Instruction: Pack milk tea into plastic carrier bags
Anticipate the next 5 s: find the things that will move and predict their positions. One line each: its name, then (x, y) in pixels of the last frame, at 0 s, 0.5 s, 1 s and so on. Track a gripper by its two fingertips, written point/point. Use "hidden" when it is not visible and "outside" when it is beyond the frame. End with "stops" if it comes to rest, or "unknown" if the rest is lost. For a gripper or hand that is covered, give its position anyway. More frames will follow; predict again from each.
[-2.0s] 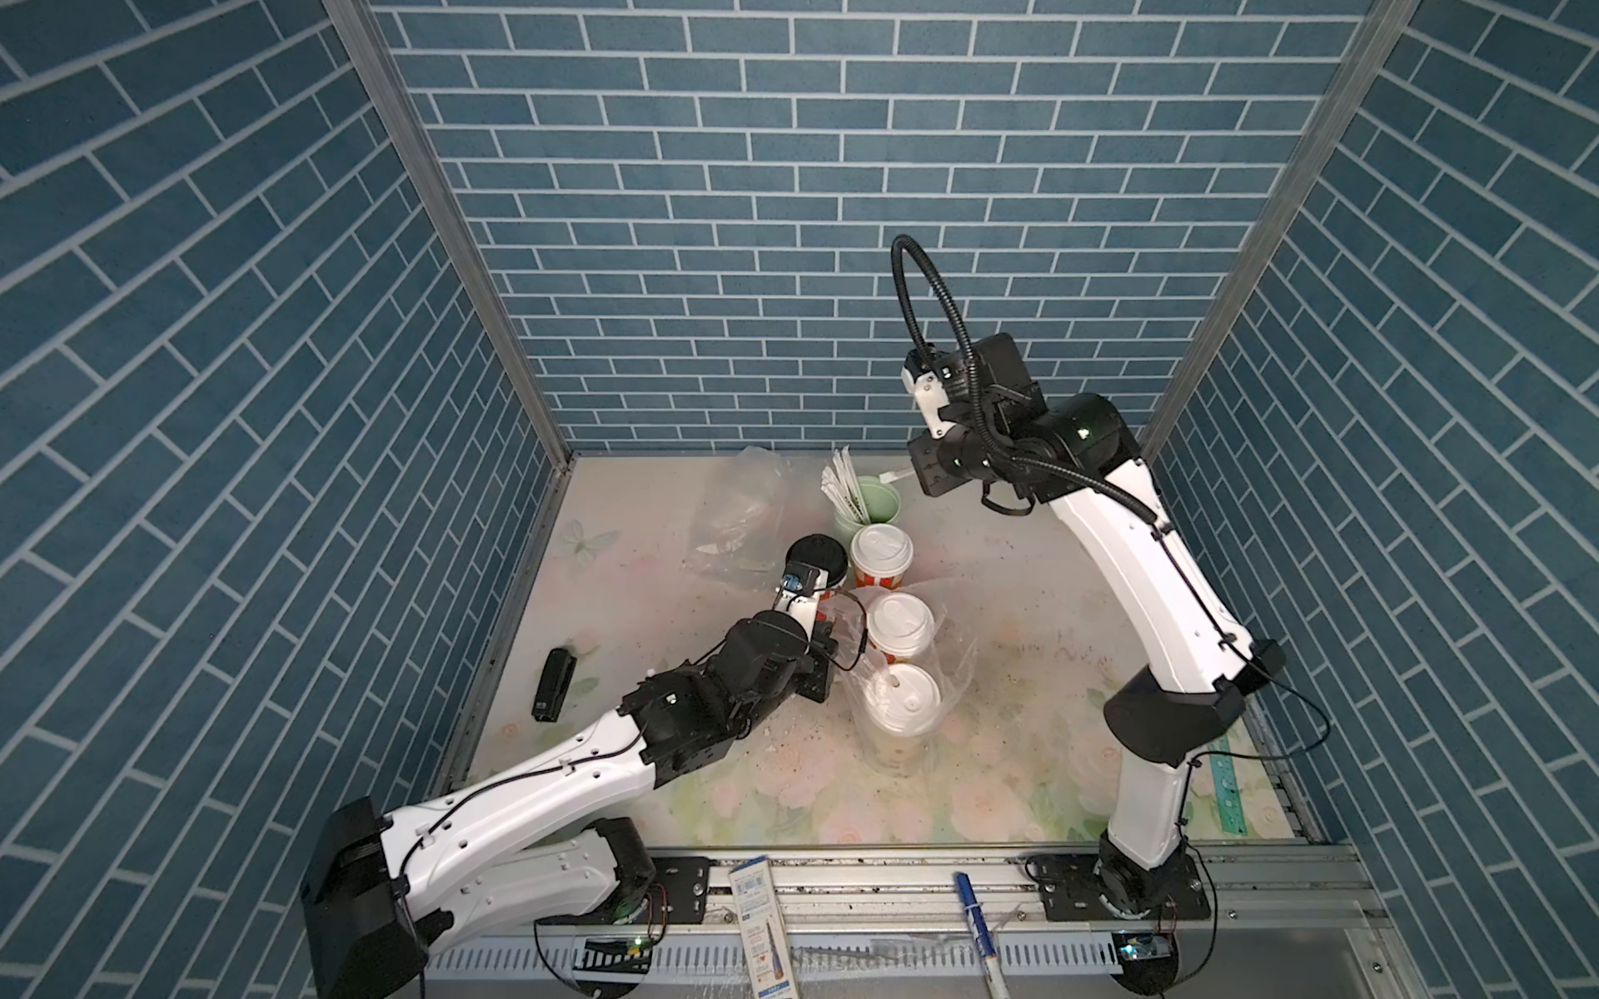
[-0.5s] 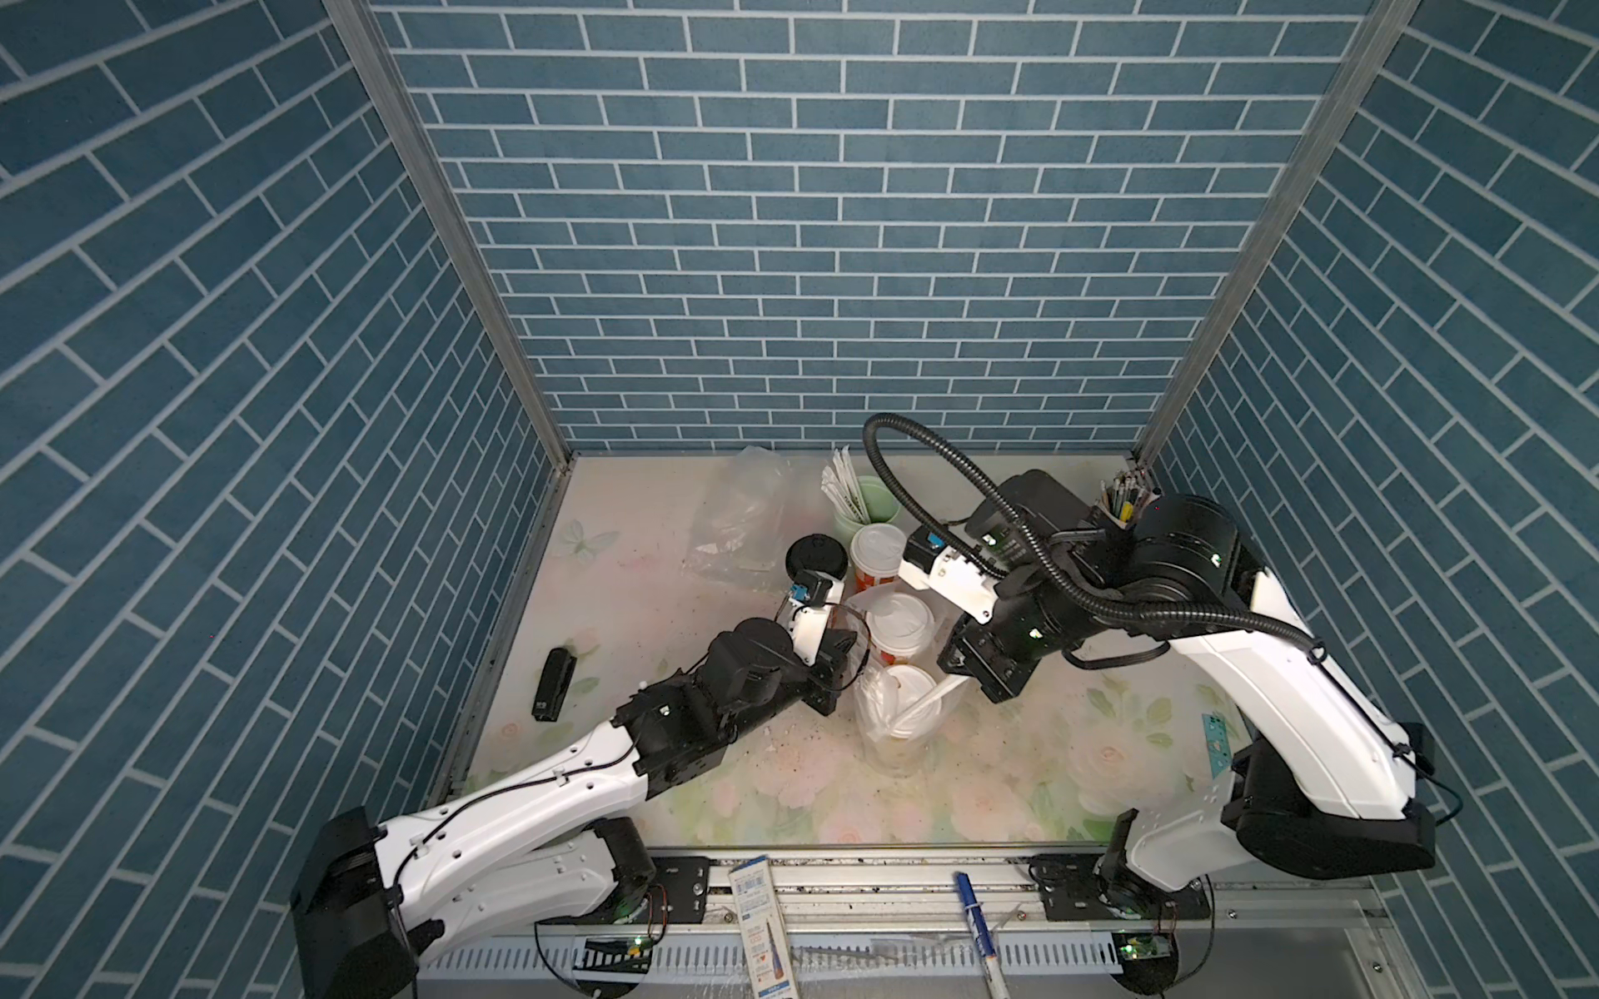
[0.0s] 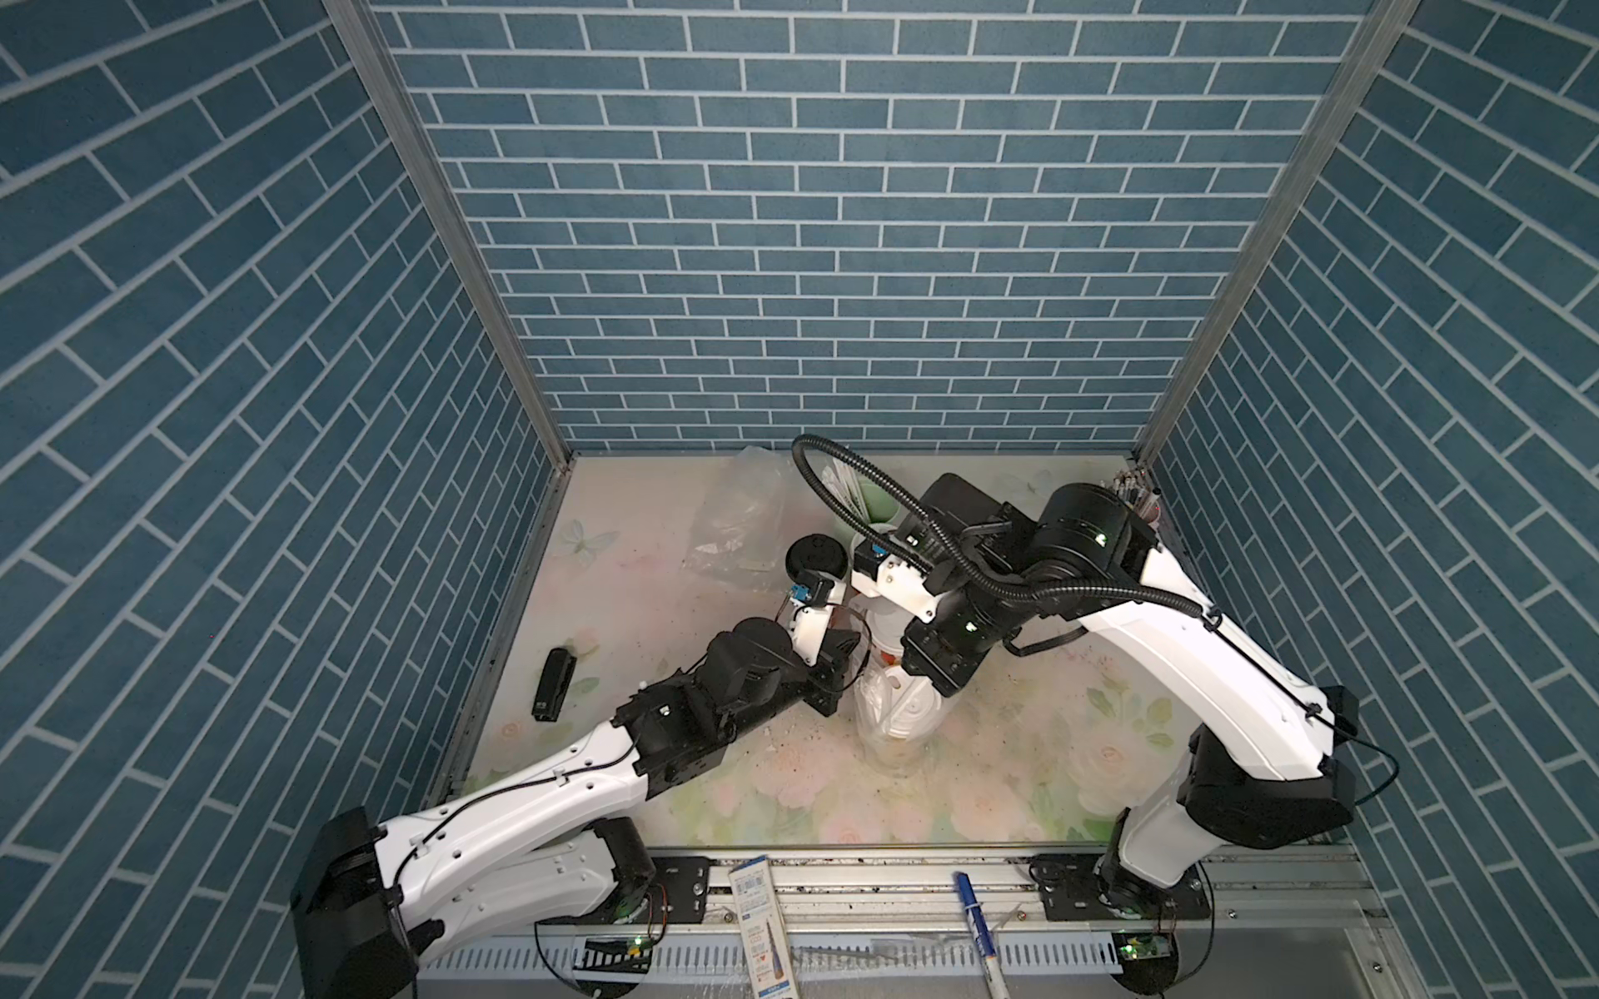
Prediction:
robot's left gripper: (859, 637)/(859, 637) (855, 636)/(855, 636) (853, 639)/(853, 639) (850, 640)/(850, 640) (837, 645)/(837, 645) (838, 636)/(838, 636) (832, 633)/(832, 633) stops
robot's right gripper: (907, 669)/(909, 668) (909, 705)/(911, 704) (888, 724)/(908, 698) (899, 570)/(917, 558) (876, 458)/(892, 452) (848, 476)/(861, 470) (826, 502)/(844, 492) (830, 504)/(847, 494) (839, 492)/(842, 491) (846, 489)/(847, 488) (861, 462)/(862, 461)

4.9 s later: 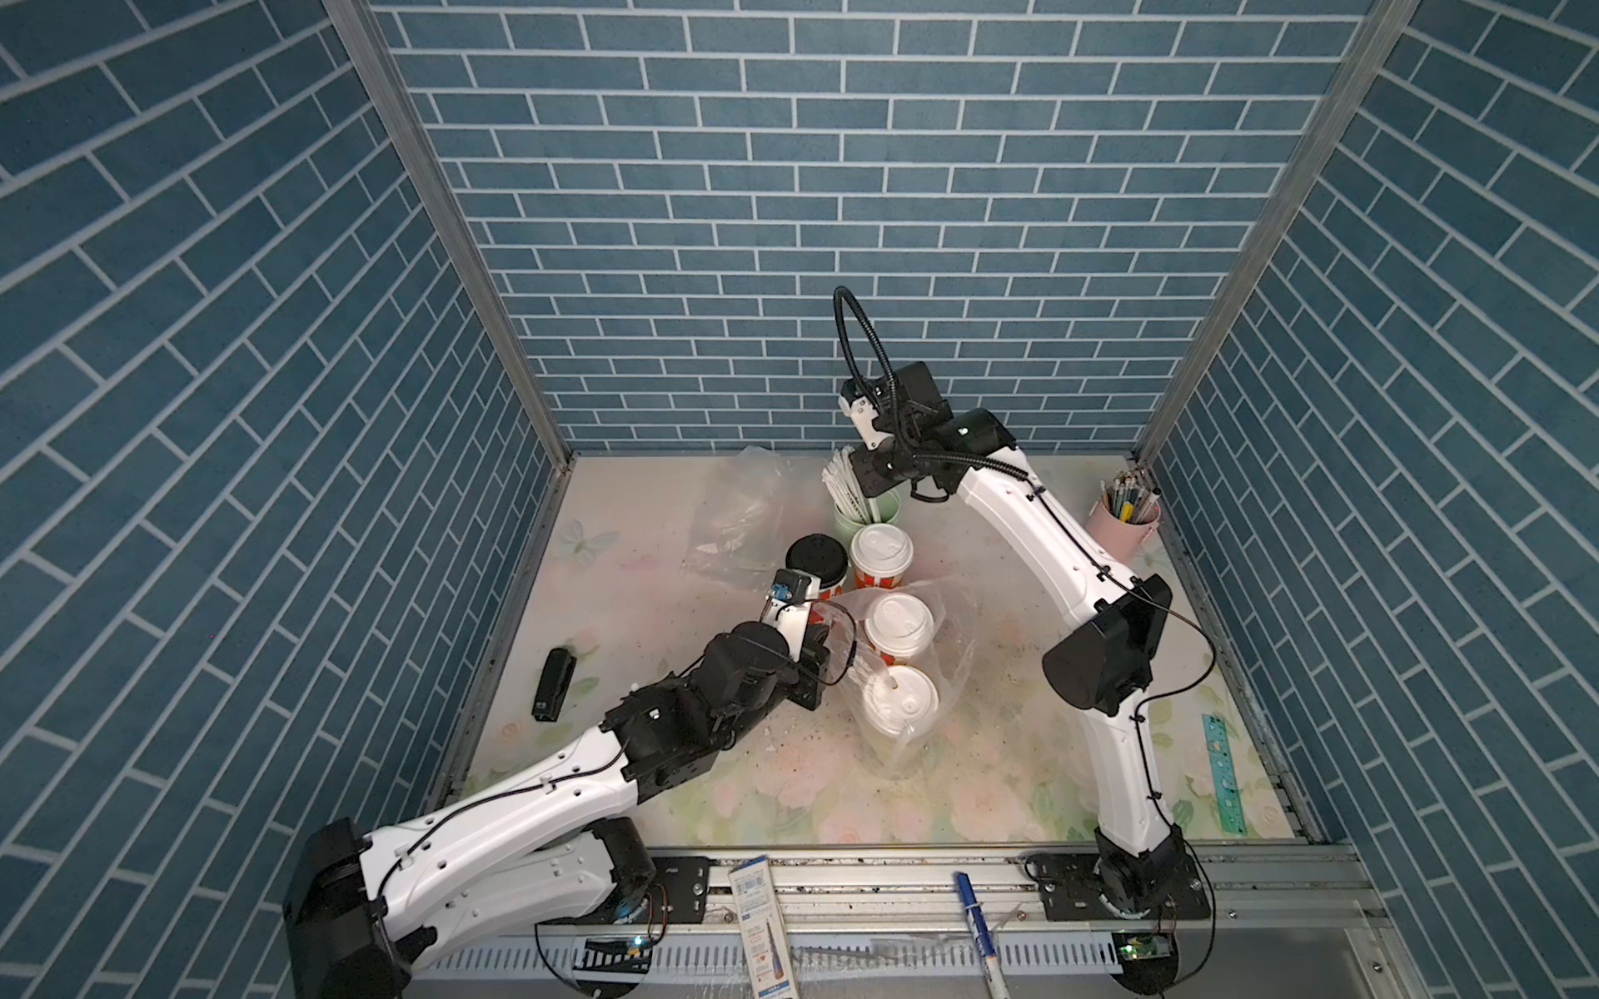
white wrapped straw: (864, 495) (869, 490) (867, 495) (873, 494) (895, 479) (917, 464) (914, 497) (892, 544) (886, 557) (882, 560) (874, 574)
robot's right gripper: (859, 466)/(861, 465) (866, 452)/(868, 451) (863, 464)/(865, 463) (872, 461)/(874, 461) (891, 427)/(893, 427) (929, 410)/(930, 409) (926, 506)/(927, 505) (903, 538)/(904, 537) (906, 509)/(907, 508) (905, 522)/(907, 521) (905, 538)/(906, 536)

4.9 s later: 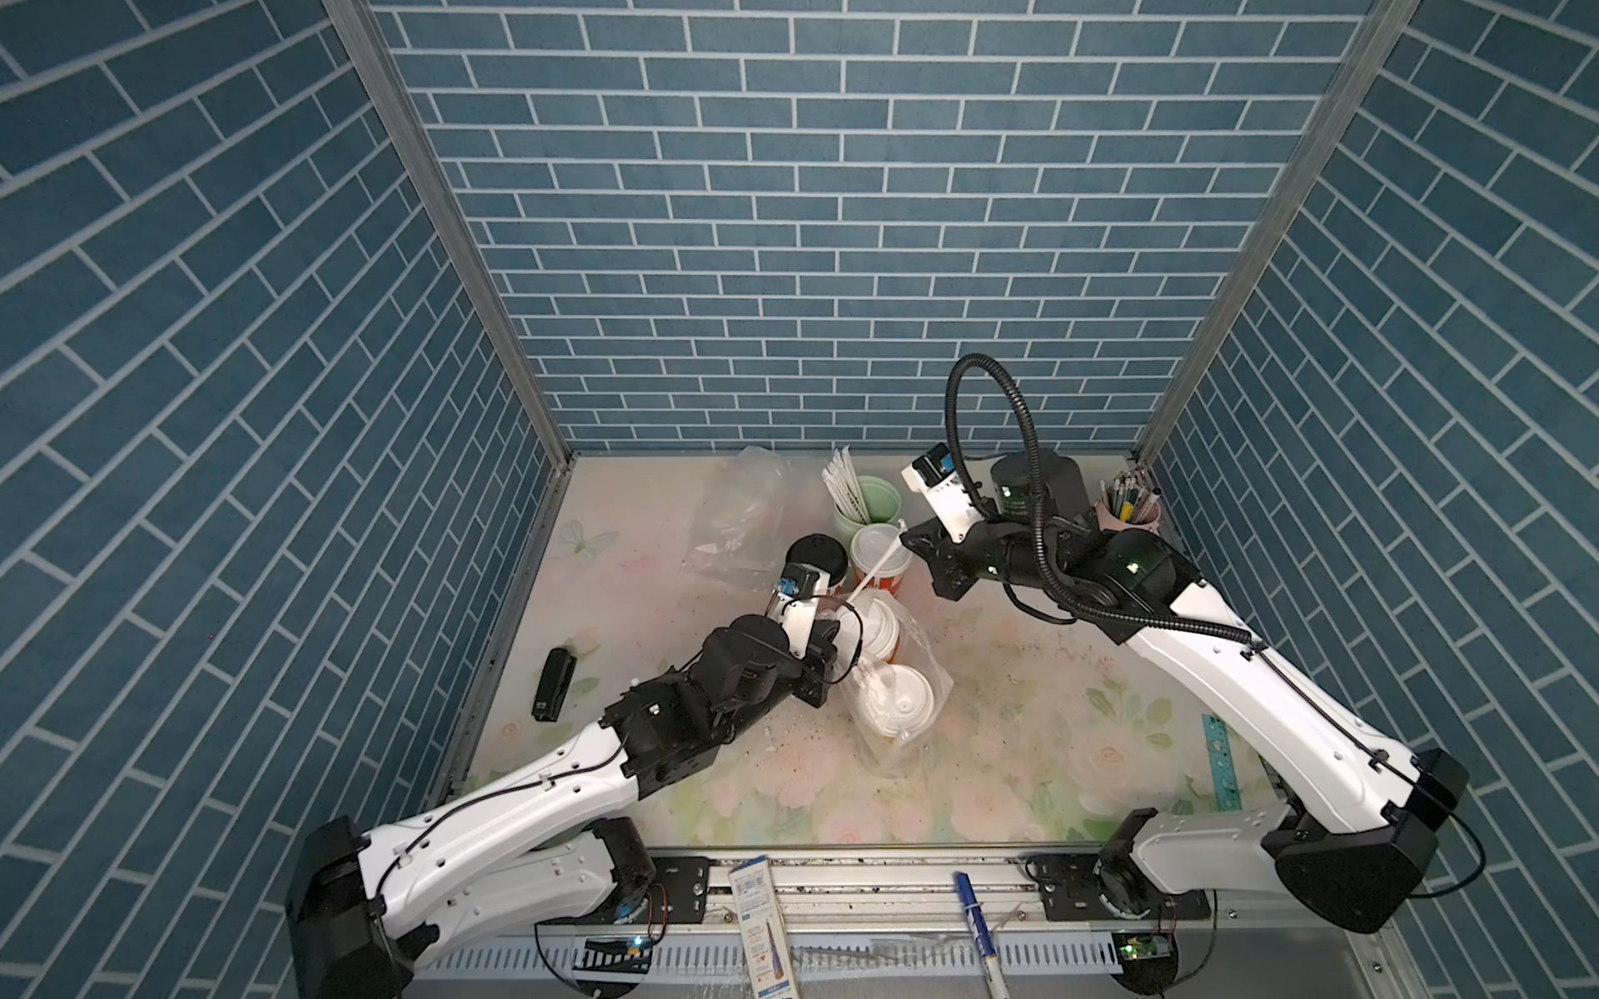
white wrapped straw: (869, 577) (887, 567) (889, 566) (892, 564) (890, 565) (889, 566) (887, 567) (887, 585) (885, 607) stops
robot's right gripper: (902, 539)/(904, 538) (922, 531)/(924, 530) (934, 510)/(936, 509) (925, 519)/(927, 518) (933, 524)/(934, 522) (918, 535)/(919, 533) (915, 525)/(917, 523) (911, 541)/(913, 539) (903, 566)/(905, 565) (882, 571)/(919, 538) (900, 587)/(947, 550)

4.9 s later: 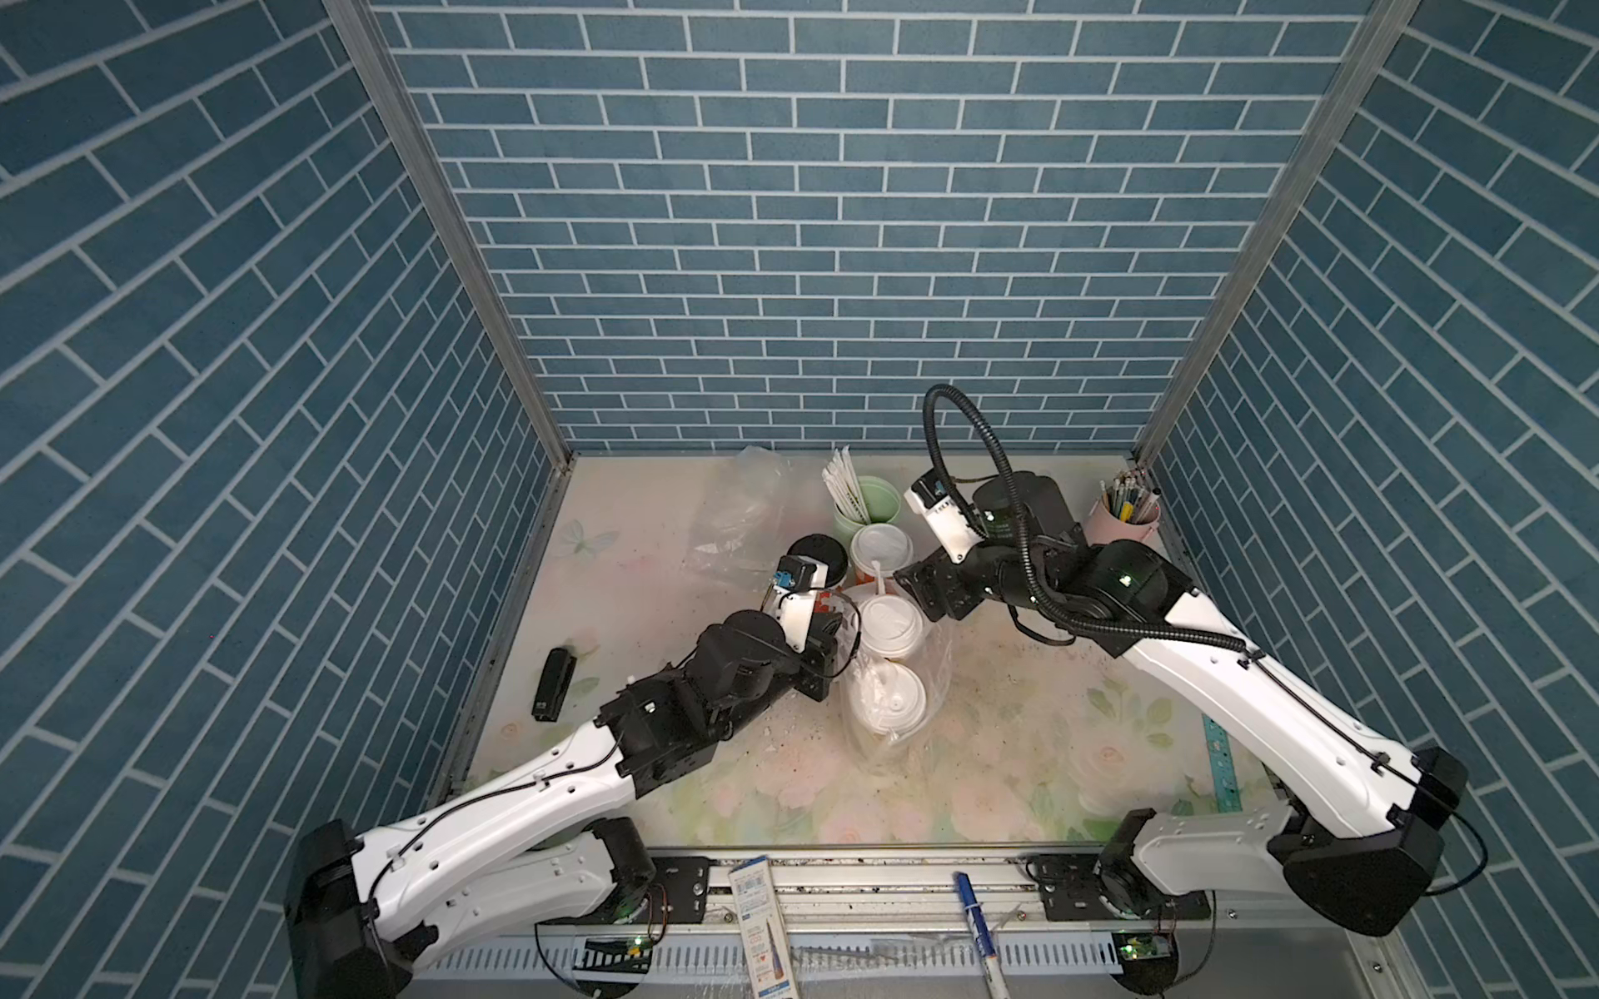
clear plastic carrier bag: (894, 672) (892, 672) (918, 655) (970, 605) (978, 536) (984, 508) stops
yellowish cup with white lid: (887, 709) (887, 709) (907, 687) (967, 637) (974, 569) (981, 542) stops
red cup with white lid: (890, 644) (887, 642) (904, 623) (955, 576) (970, 524) (972, 500) stops
white wrapped straw: (872, 677) (872, 677) (898, 660) (960, 612) (970, 546) (974, 520) stops
white wrapped straw: (882, 607) (882, 607) (901, 588) (953, 539) (965, 486) (967, 462) stops
robot's left gripper: (841, 617)/(841, 617) (841, 618)/(842, 618) (873, 605)/(873, 606) (950, 548)/(950, 548) (969, 475)/(969, 475) (957, 451)/(958, 451) (951, 450)/(961, 453) (936, 450)/(972, 463) (919, 444)/(961, 460) (759, 451)/(810, 458) (714, 550)/(752, 556)
robot's right gripper: (897, 577)/(943, 540) (911, 651)/(948, 627) (950, 617)/(951, 616) (1008, 539)/(1010, 539) (1023, 478)/(1025, 478) (1015, 450)/(1016, 450) (1010, 451)/(1018, 451) (992, 457)/(1035, 457) (1013, 463)/(1062, 463) (1058, 478)/(1118, 480) (1045, 490)/(1105, 490)

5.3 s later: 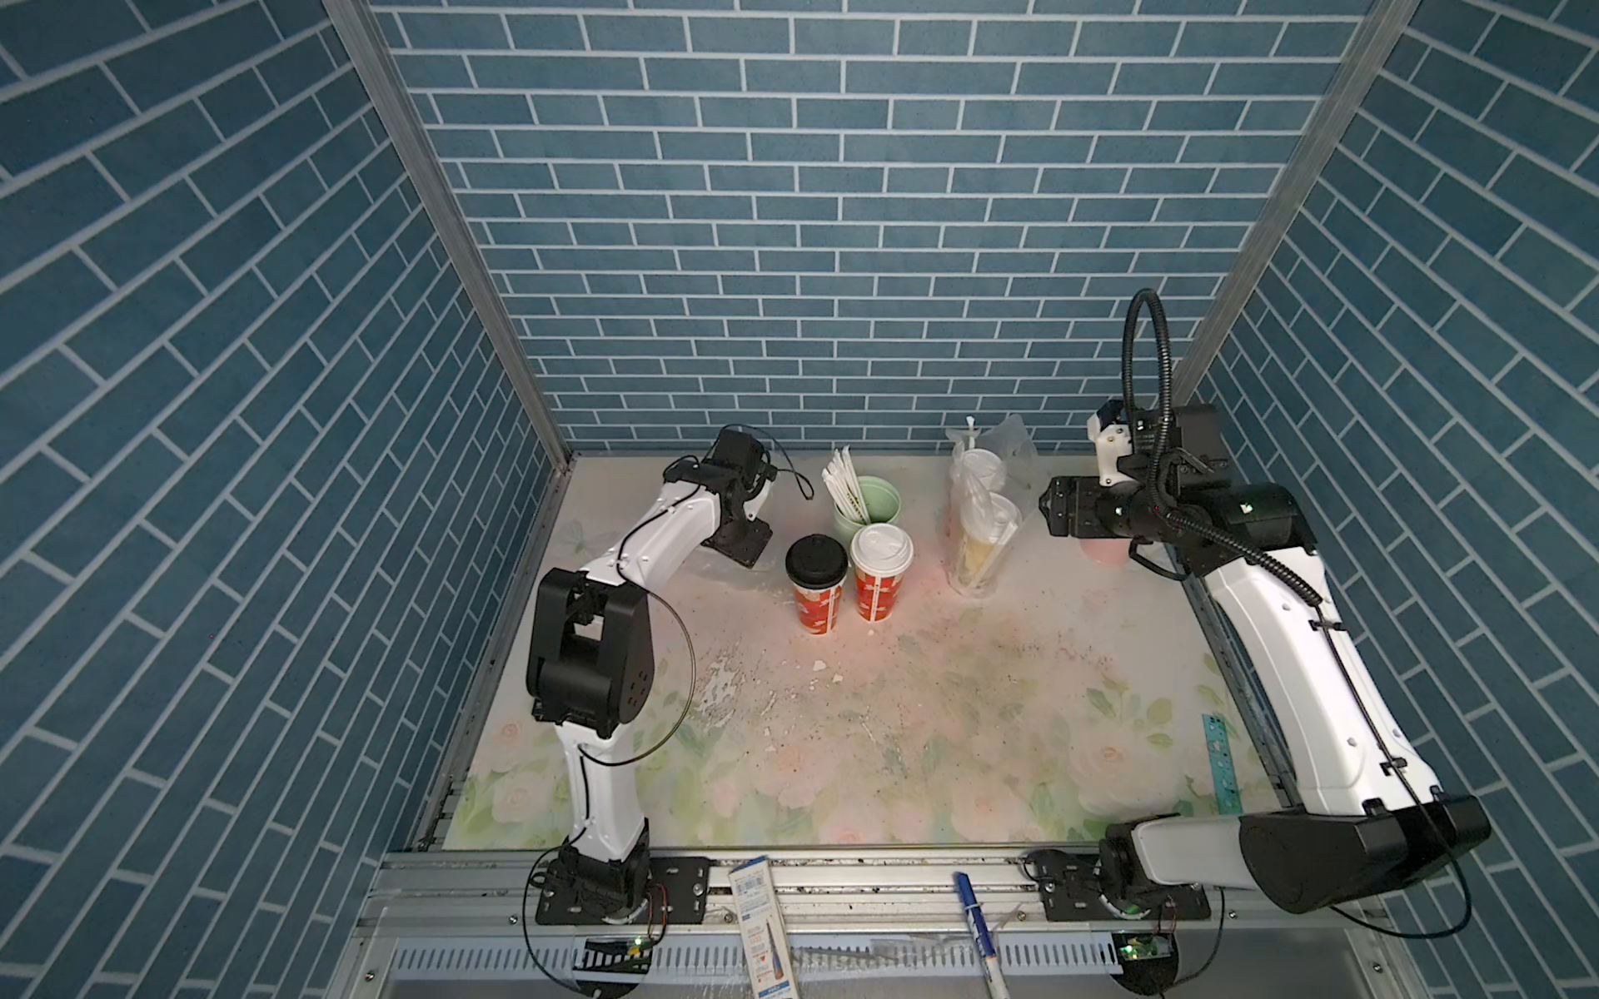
clear plastic carrier bag: (744, 514) (744, 514) (747, 514) (750, 513) (764, 508) (773, 499) stops
robot's left gripper: (719, 535)/(752, 554) (730, 552)/(758, 571) (716, 585)/(745, 599) (726, 582)/(756, 597) (734, 565)/(761, 587) (755, 567)/(755, 567) (746, 556)/(746, 556) (747, 552)/(763, 561) (741, 551)/(774, 551) (729, 571)/(768, 558) (728, 573)/(762, 553)

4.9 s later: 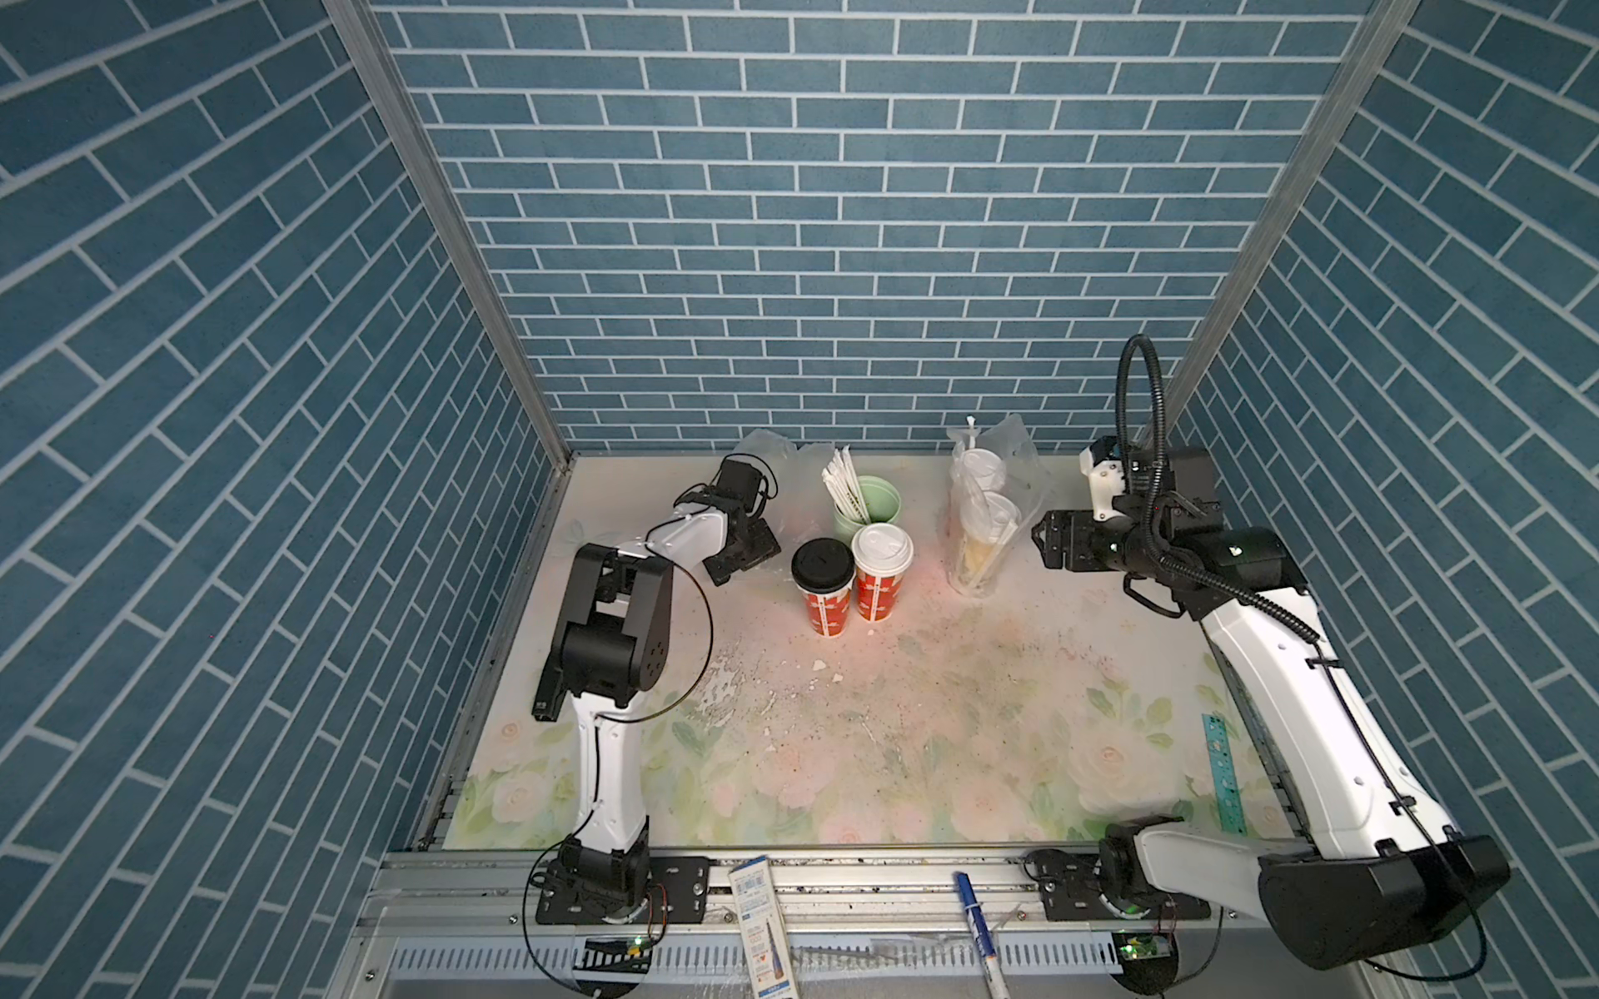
clear plastic carrier bag: (775, 492) (774, 493) (770, 497) (753, 525) (719, 574) (747, 605) (752, 624) (752, 637) (748, 641) stops
robot's left gripper: (730, 571)/(766, 551) (739, 564)/(745, 560) (731, 562)/(731, 561) (702, 572)/(702, 572) (692, 591)/(693, 590) (739, 593)/(739, 593) (748, 605)/(748, 605) (755, 623)/(755, 622) (748, 625)/(749, 625) (751, 621)/(751, 621) (713, 640)/(726, 610)
robot's right gripper: (1035, 533)/(1093, 532) (1036, 534)/(1094, 533) (1040, 537)/(1099, 536) (1034, 543)/(1091, 543) (968, 601)/(1013, 590) (914, 656)/(950, 642) (853, 651)/(892, 642) (809, 673)/(850, 666) (783, 662)/(822, 659) (782, 663)/(798, 662) (786, 659)/(788, 658)

